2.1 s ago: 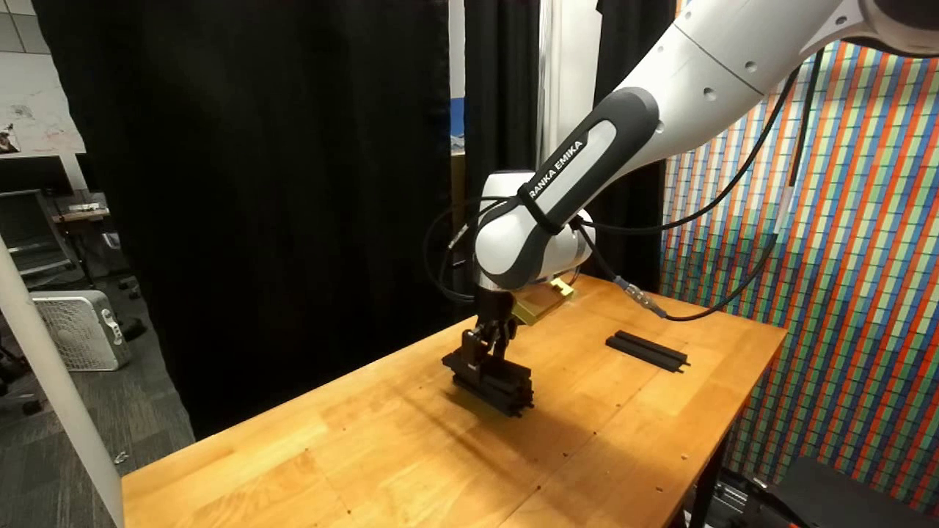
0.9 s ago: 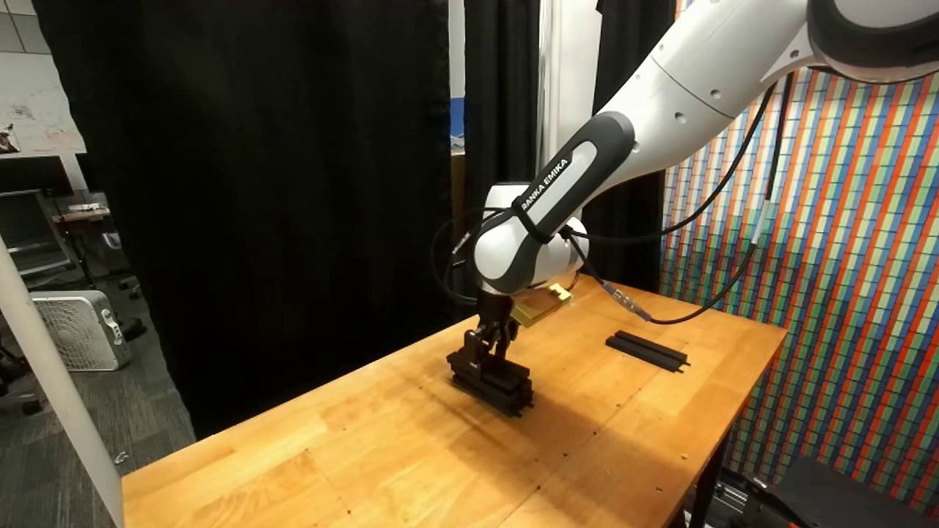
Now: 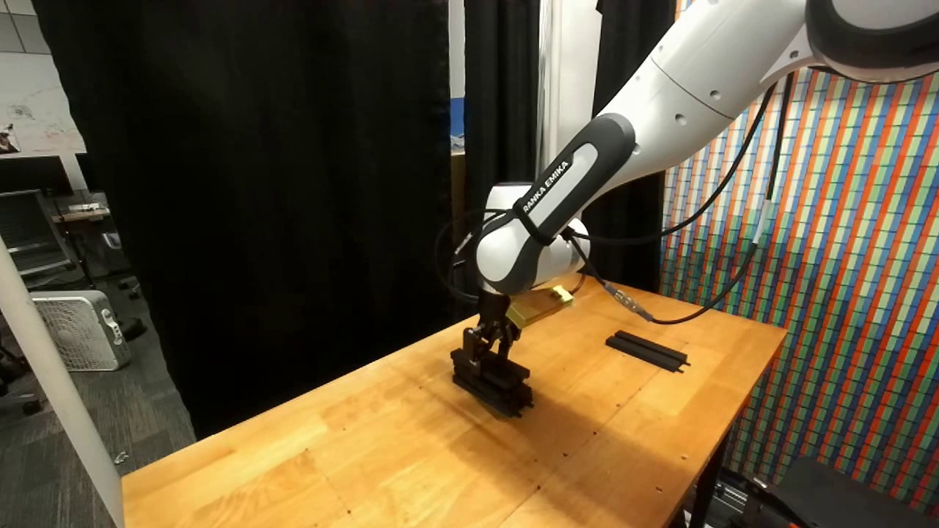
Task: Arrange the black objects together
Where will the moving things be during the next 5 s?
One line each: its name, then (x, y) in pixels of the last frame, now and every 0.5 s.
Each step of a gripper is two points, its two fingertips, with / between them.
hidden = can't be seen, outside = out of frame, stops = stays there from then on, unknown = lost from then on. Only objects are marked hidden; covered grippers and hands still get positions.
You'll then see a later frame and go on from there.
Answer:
gripper: (501, 361)/(479, 373) (506, 359)/(482, 371) (512, 355)/(480, 372) (514, 350)/(481, 367) (541, 319)/(506, 334) (616, 307)/(583, 320) (658, 315)/(631, 331) (661, 331)/(639, 349) (664, 340)/(645, 359) stops

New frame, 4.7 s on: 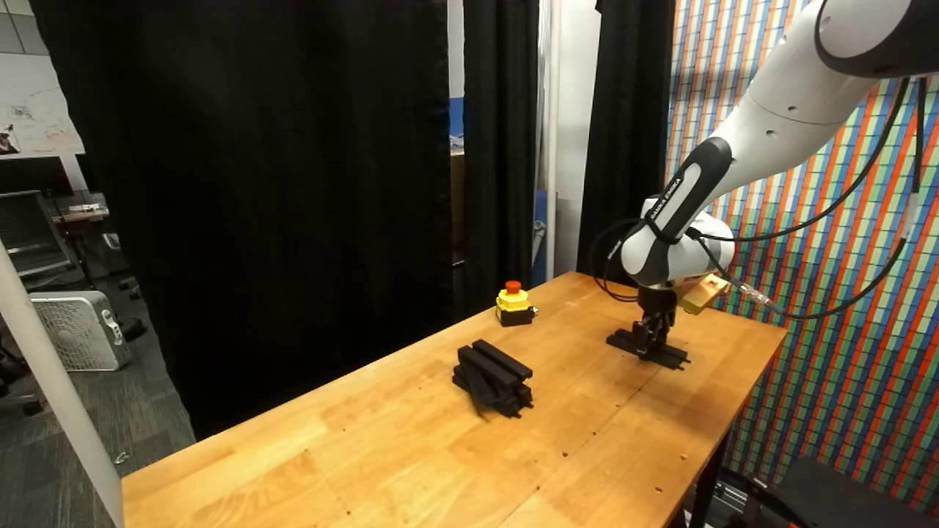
black track piece: (647, 349) (643, 348) (611, 341) (577, 335) (543, 341) (521, 348) (503, 355) (493, 359) stops
gripper: (660, 346)/(646, 361) (657, 346)/(641, 358) (633, 343)/(613, 354) (593, 331)/(572, 343) (558, 337)/(535, 352) (532, 342)/(509, 358) (516, 350)/(493, 365) (509, 353)/(486, 368) stops

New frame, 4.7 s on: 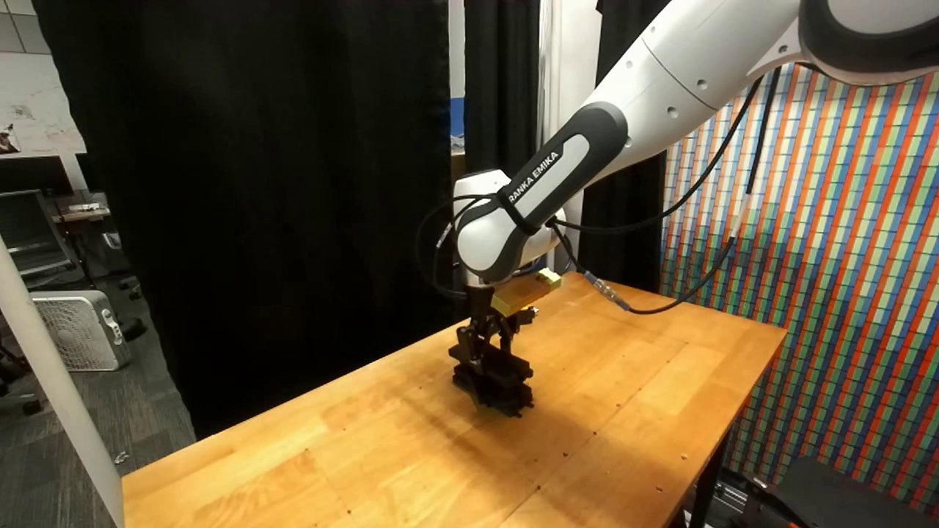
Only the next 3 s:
gripper: (506, 356)/(483, 372) (509, 350)/(479, 371) (509, 350)/(479, 372) (506, 345)/(476, 366) (532, 320)/(499, 342) (618, 305)/(585, 331) (698, 272)/(667, 298)

